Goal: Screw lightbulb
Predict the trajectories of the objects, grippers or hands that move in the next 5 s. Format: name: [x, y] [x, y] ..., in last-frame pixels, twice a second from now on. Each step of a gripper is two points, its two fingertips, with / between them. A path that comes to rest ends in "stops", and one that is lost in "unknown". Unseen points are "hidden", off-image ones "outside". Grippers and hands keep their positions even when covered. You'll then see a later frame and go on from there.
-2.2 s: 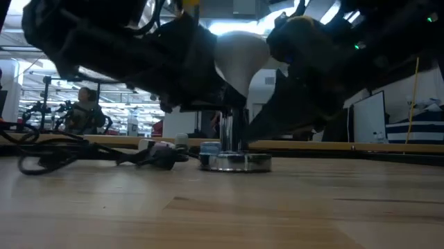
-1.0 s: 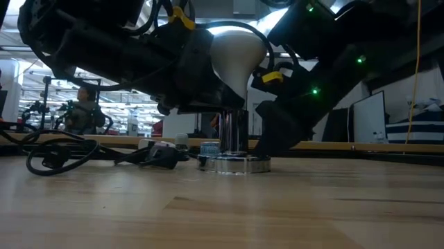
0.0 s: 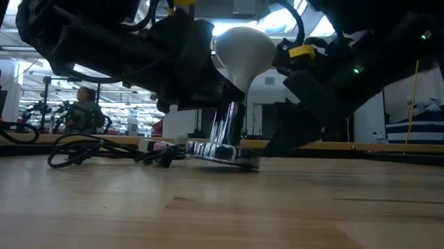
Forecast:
white light bulb: [243, 65] [236, 64] [237, 63] [240, 61] [237, 61] [230, 61] stops
black power cord: [115, 151] [117, 151] [117, 151] [117, 151] [117, 151] [117, 151] [119, 151] [119, 151] [141, 151] [151, 151] [151, 151]
robot's left gripper: [231, 111]/[239, 107] [229, 111]/[236, 108] [229, 114]/[236, 111] [227, 116]/[235, 113] [229, 113]/[239, 107] [229, 110]/[241, 103] [233, 105]/[240, 99] [232, 102]/[240, 97] [230, 107]/[238, 102] [228, 110]/[236, 107] [227, 109]/[234, 105]
robot's right gripper: [265, 143]/[265, 143] [263, 138]/[264, 138] [254, 141]/[254, 141] [225, 122]/[225, 122] [246, 112]/[246, 112] [248, 115]/[249, 115] [256, 118]/[257, 118] [262, 146]/[262, 146] [256, 157]/[256, 157] [249, 137]/[250, 137] [257, 135]/[258, 135]

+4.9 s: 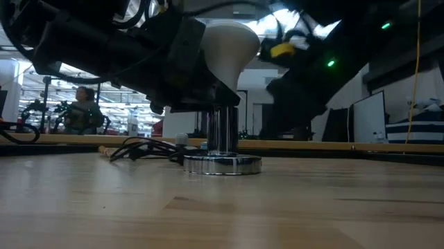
white light bulb: [228, 62] [226, 61] [228, 61] [229, 63] [231, 65] [232, 64] [230, 69] [223, 112] [230, 127] [238, 138] [247, 140]
chrome lamp socket with round base: [223, 145] [222, 145] [201, 134] [190, 129] [187, 129] [197, 130] [224, 134] stops
robot's left gripper: [227, 109]/[234, 105] [226, 110]/[234, 106] [227, 109]/[235, 103] [225, 110]/[234, 105] [232, 102]/[240, 98] [235, 94]/[243, 90] [236, 88]/[245, 85] [216, 136]/[226, 131] [205, 154]/[219, 148] [217, 105]/[229, 95] [190, 90]/[196, 68]
robot's right gripper: [264, 126]/[264, 126] [247, 148]/[247, 148] [242, 145]/[242, 145] [216, 139]/[216, 139] [217, 138]/[217, 138] [250, 116]/[250, 116] [257, 112]/[257, 112] [257, 112]/[258, 112] [258, 113]/[258, 113] [265, 114]/[266, 114] [255, 105]/[255, 105]

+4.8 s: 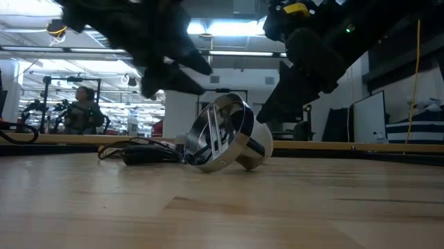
white light bulb: [243, 140] [253, 140] [257, 140] stops
chrome lamp socket with round base: [224, 134] [224, 134] [234, 138] [234, 135] [233, 132] [236, 130] [234, 134] [226, 143] stops
black power cord: [144, 152] [144, 152] [148, 152] [150, 153] [152, 154] [152, 155] [144, 153] [124, 152] [110, 152] stops
robot's left gripper: [204, 89]/[210, 72] [191, 124]/[200, 106] [215, 141]/[228, 123] [217, 147]/[230, 131] [209, 154]/[223, 139] [211, 154]/[225, 138] [198, 166]/[212, 153] [186, 172]/[201, 156] [175, 75]/[177, 37] outside outside
robot's right gripper: [259, 109]/[260, 109] [246, 96]/[246, 96] [228, 74]/[228, 74] [243, 79]/[243, 79] [260, 94]/[260, 94] [227, 78]/[227, 78] [222, 110]/[223, 111] [220, 109]/[220, 109] [235, 31]/[235, 31] outside outside

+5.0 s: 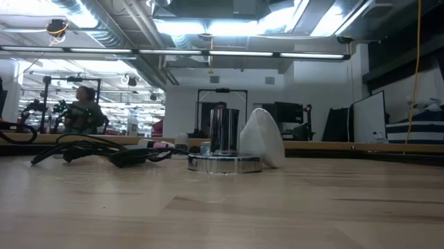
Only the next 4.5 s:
robot's left gripper: outside [126, 8]/outside [124, 32]/[106, 16] [121, 60]/[104, 47] [95, 118]/[76, 110] [105, 63]/[86, 50] [103, 49]/[84, 36] stops
robot's right gripper: outside outside [342, 36]/[341, 36] [347, 71]/[347, 71] [357, 98]/[357, 98] [350, 56]/[350, 57] [347, 62]/[347, 62] stops

